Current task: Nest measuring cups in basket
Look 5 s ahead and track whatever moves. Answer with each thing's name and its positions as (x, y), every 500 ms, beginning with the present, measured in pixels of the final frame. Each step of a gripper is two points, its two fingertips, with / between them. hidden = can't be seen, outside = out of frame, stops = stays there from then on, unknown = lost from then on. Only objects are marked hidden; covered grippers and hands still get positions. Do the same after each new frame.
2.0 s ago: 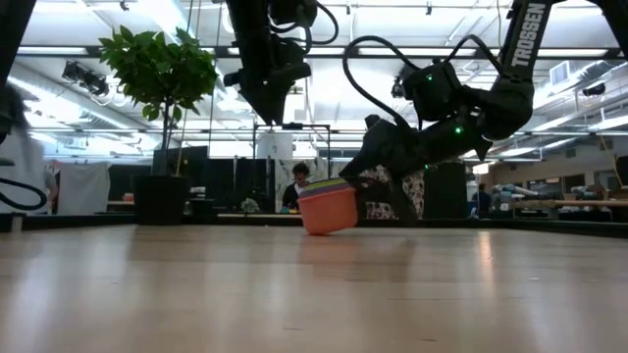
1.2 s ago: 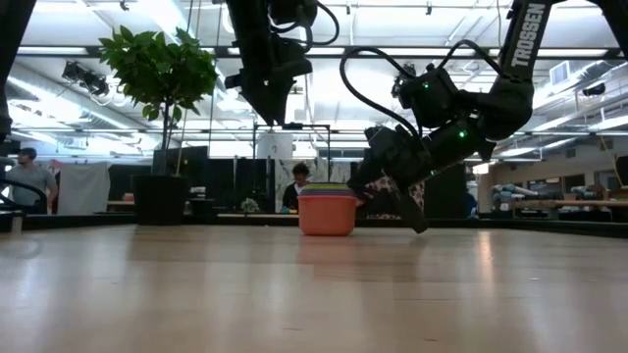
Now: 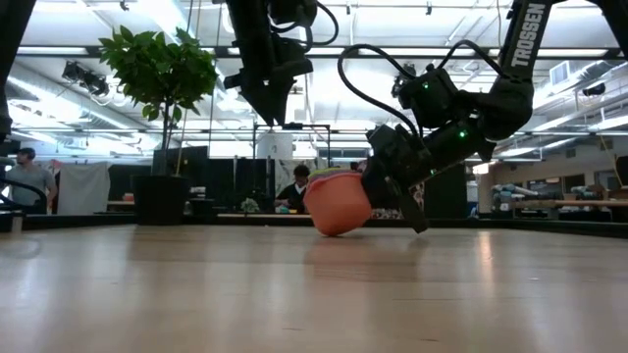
stack of nested measuring cups, orange outermost: (339, 202) (336, 198) (327, 184) (319, 166) (306, 117) (292, 61) (279, 5) (201, 8) (157, 6) (164, 2) (190, 3)
robot's left gripper: (273, 126)/(283, 126) (273, 126)/(283, 126) (271, 127)/(280, 127) (257, 107)/(267, 107) (227, 71)/(236, 69) (195, 23)/(202, 17) (165, 2)/outside outside outside outside outside
robot's right gripper: (345, 208)/(343, 200) (346, 199)/(345, 191) (342, 183)/(342, 174) (336, 173)/(335, 164) (336, 122)/(336, 114) (315, 54)/(317, 49) (301, 23)/(304, 18) (226, 37)/(229, 31) (195, 14)/(199, 7) outside outside

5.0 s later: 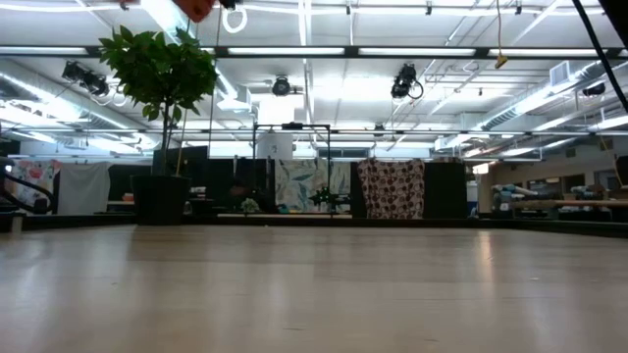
stack of nested measuring cups, orange outermost: (190, 3) (138, 2) (109, 1) (106, 2) (106, 3) (108, 4) (113, 8) (115, 8) (115, 7) (116, 10) (118, 13)
robot's right gripper: outside (148, 1)/outside (150, 5)/outside (151, 9)/(157, 2) (155, 12)/(160, 5) (157, 16)/(163, 9) (165, 27)/(169, 20) (165, 24)/(170, 17) (165, 24)/(170, 17) (165, 24)/(170, 18) (168, 32)/(173, 25)

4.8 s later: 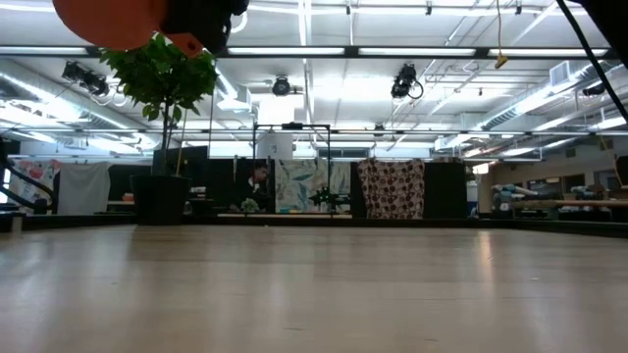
stack of nested measuring cups, orange outermost: (117, 13) (121, 13) (129, 17) (132, 19) (130, 18) (130, 17) (131, 17) (133, 19) (132, 18) stops
robot's right gripper: (166, 28)/(170, 20) (172, 36)/(176, 29) (176, 40)/(180, 33) (178, 43)/(182, 36) (177, 41)/(181, 34) (177, 40)/(181, 33) (177, 41)/(181, 34) (178, 42)/(182, 35) (176, 44)/(180, 37) stops

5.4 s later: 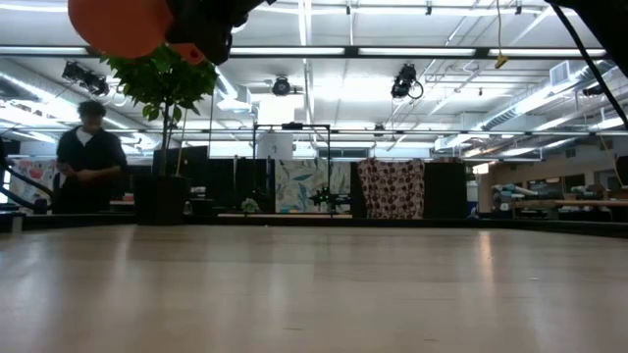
stack of nested measuring cups, orange outermost: (126, 16) (122, 11) (121, 27) (120, 28) (103, 24) (78, 17) (59, 11) (46, 8) (32, 8) (21, 7) (18, 5)
robot's left gripper: outside outside (117, 18)/(93, 6) (118, 16)/(101, 6) (102, 9)/outside outside outside outside outside outside outside
robot's right gripper: (173, 41)/(177, 33) (170, 30)/(174, 22) (169, 40)/(172, 32) (168, 40)/(171, 32) (154, 28)/(157, 19) outside outside outside outside outside outside

